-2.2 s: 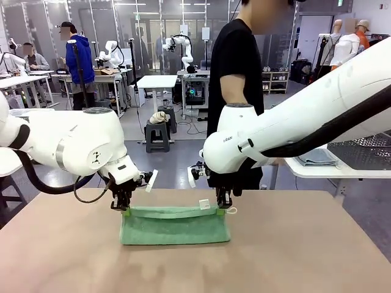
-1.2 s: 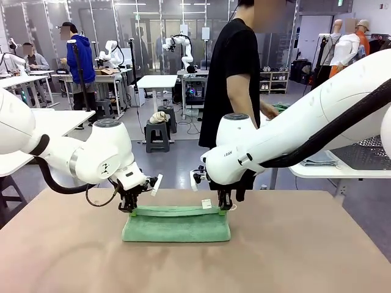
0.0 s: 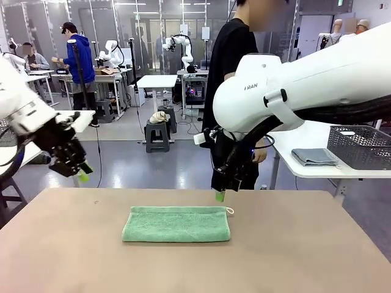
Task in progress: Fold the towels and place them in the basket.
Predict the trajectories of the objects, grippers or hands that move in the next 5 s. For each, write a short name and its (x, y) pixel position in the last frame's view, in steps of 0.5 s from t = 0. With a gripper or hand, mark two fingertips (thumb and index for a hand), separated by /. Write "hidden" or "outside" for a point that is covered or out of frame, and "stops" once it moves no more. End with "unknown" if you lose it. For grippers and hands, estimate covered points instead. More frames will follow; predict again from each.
green towel: (177, 225) (177, 225) (177, 225) (177, 225) (177, 225) (177, 225) (177, 225) (177, 225) (179, 225) (195, 225) (214, 227)
green towel: hidden hidden hidden (288, 106) (283, 112) hidden hidden (312, 78) hidden (280, 125) hidden
hand on the left: (263, 159)/(257, 162) outside outside outside (302, 108)/(307, 111) (287, 117)/(291, 121) (282, 117)/(285, 122) (315, 84)/(318, 89) outside outside outside
hand on the right: outside outside outside outside (282, 88)/(280, 94) (274, 101)/(274, 107) (273, 105)/(273, 110) (294, 72)/(293, 78) outside outside outside
robot's left gripper: (87, 182)/(91, 174) (81, 198)/(85, 189) (81, 200)/(86, 191) stops
robot's right gripper: (234, 191)/(218, 200) (232, 189)/(219, 199) (231, 193)/(211, 197) (231, 203)/(210, 202) (237, 214)/(217, 213) (230, 220)/(211, 218) (230, 223)/(210, 221) (225, 224)/(216, 223) (220, 223)/(219, 223) (234, 222)/(233, 222) (256, 217)/(254, 217)

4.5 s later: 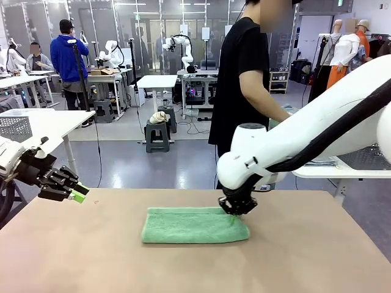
green towel: (195, 225) (214, 227) (208, 225) (196, 225) (192, 226) stops
green towel: (280, 125) hidden hidden (305, 139) (305, 139) hidden hidden hidden hidden hidden hidden
hand on the left: outside outside outside outside outside outside (260, 163)/(254, 167) outside outside outside (260, 174)/(255, 179)
robot's right gripper: (234, 222)/(233, 222) (256, 217)/(254, 217) (227, 200)/(226, 200) (191, 207)/(190, 207) (183, 215)/(179, 215) (183, 211)/(168, 211) (197, 208)/(178, 208) (239, 212)/(212, 212) (243, 214)/(215, 212) stops

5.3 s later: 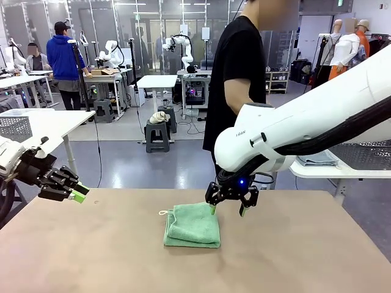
green towel: (192, 226) (192, 226) (192, 226) (192, 226) (193, 226) (193, 226) (194, 226) (216, 222) (272, 214) (304, 211) (305, 211)
hand on the left: outside (285, 107)/(288, 111) outside outside (326, 161)/(320, 164) outside outside outside (267, 161)/(257, 165) (267, 171)/(255, 175) (269, 173)/(257, 176)
hand on the right: outside outside (285, 107)/(288, 110) outside outside (279, 112)/(279, 118) (280, 112)/(281, 117) (281, 113)/(283, 117) (279, 115)/(282, 120) (273, 114)/(277, 120) outside
robot's left gripper: (84, 201)/(89, 193) (80, 203)/(88, 189) (78, 203)/(87, 188) (75, 204)/(85, 186) stops
robot's right gripper: (239, 216)/(212, 214) (231, 222)/(206, 219) (227, 220)/(202, 216) (222, 222)/(202, 218) (216, 223)/(206, 221) (212, 223)/(210, 222) (211, 222)/(210, 222) (220, 221)/(219, 221) (289, 201)/(287, 201) (318, 200)/(313, 199) (323, 196)/(306, 194)

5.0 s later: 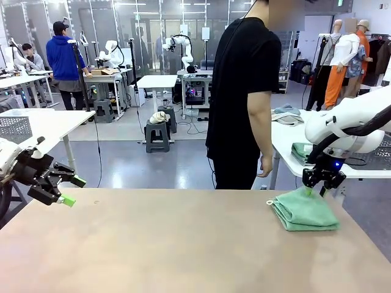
light blue towel: (285, 112) (285, 112) (284, 109) (283, 105) (282, 99) (278, 88) (265, 111) (264, 109) (236, 129) (208, 148) (188, 166)
hand on the left: (269, 173)/(257, 176) (261, 162)/(250, 165) (260, 155)/(249, 158) (259, 149)/(248, 152) (261, 138)/(252, 141) (279, 107)/(276, 115) (276, 90)/(276, 97) (276, 89)/(276, 95) (231, 107)/(230, 113) (186, 126)/(184, 132) (159, 139)/(156, 144)
hand on the right: outside (272, 99)/(274, 104) (276, 94)/(277, 100) (281, 89)/(279, 96) (284, 82)/(281, 88) (281, 67)/(279, 71) (277, 82)/(279, 86) (282, 87)/(283, 92) (261, 103)/(263, 107) (239, 120)/(243, 123) (220, 144)/(225, 147)
robot's right gripper: (323, 196)/(306, 194) (324, 178)/(300, 176) (327, 158)/(294, 156) (332, 156)/(299, 156) stops

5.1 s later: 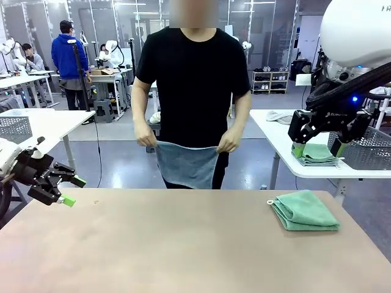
light blue towel: (186, 168) (176, 156) (179, 251) (175, 244) (172, 241) stops
hand on the left: (156, 141)/(153, 146) (125, 81)/(118, 96) (141, 206)/(136, 220) (139, 200)/(135, 212) (139, 195)/(133, 207) (154, 191)/(148, 200) (169, 187)/(164, 194) outside outside outside outside
hand on the right: (218, 148)/(223, 151) (238, 77)/(238, 89) (226, 208)/(229, 216) (223, 201)/(224, 209) (216, 197)/(219, 206) (220, 177)/(223, 185) (223, 157)/(226, 163) outside outside outside outside
robot's left gripper: (74, 204)/(85, 186) (74, 204)/(85, 186) (74, 204)/(85, 186) (74, 204)/(85, 186) (74, 204)/(85, 186) (74, 204)/(85, 186) (75, 204)/(86, 186) (103, 193)/(112, 174) (121, 221)/(127, 200) (110, 249)/(122, 226) (105, 261)/(120, 236)
robot's right gripper: (332, 156)/(298, 155) (332, 156)/(298, 155) (332, 156)/(298, 155) (332, 156)/(298, 155) (332, 156)/(298, 155) (332, 156)/(298, 155) (329, 155)/(296, 156) (259, 155)/(239, 170) (218, 200)/(215, 221) (231, 220)/(236, 242) (228, 218)/(233, 240)

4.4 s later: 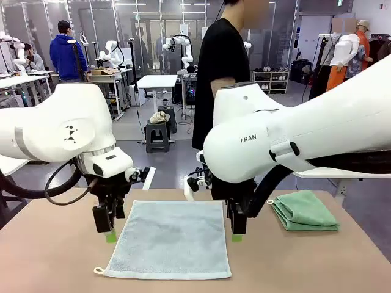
gray towel: hidden hidden hidden hidden (272, 124) (269, 118) (268, 122) (278, 121) (300, 107) (309, 117) (298, 125)
hand on the left: outside outside outside outside (278, 110)/(277, 116) (275, 112)/(273, 120) (282, 118)/(279, 126) (297, 107)/(294, 115) (315, 89)/(313, 96) (305, 105)/(303, 113) (290, 117)/(287, 126)
hand on the right: outside outside outside outside (276, 93)/(275, 99) (278, 86)/(275, 92) (276, 90)/(276, 96) (281, 89)/(281, 96) (296, 78)/(294, 84) (285, 92)/(286, 97) (273, 102)/(274, 107)
robot's left gripper: (113, 242)/(123, 220) (105, 262)/(121, 237) (103, 265)/(117, 239) (85, 292)/(98, 261) (98, 286)/(109, 256) (102, 287)/(115, 257) (101, 289)/(115, 260) (100, 290)/(113, 260) (100, 292)/(113, 263) (100, 292)/(113, 263) (103, 289)/(113, 266)
robot's right gripper: (231, 220)/(236, 242) (228, 217)/(233, 239) (227, 222)/(231, 244) (228, 247)/(232, 275) (227, 254)/(229, 281) (224, 259)/(226, 285) (224, 262)/(226, 288) (224, 262)/(226, 287) (223, 262)/(225, 287) (224, 263)/(225, 288) (224, 267)/(225, 288)

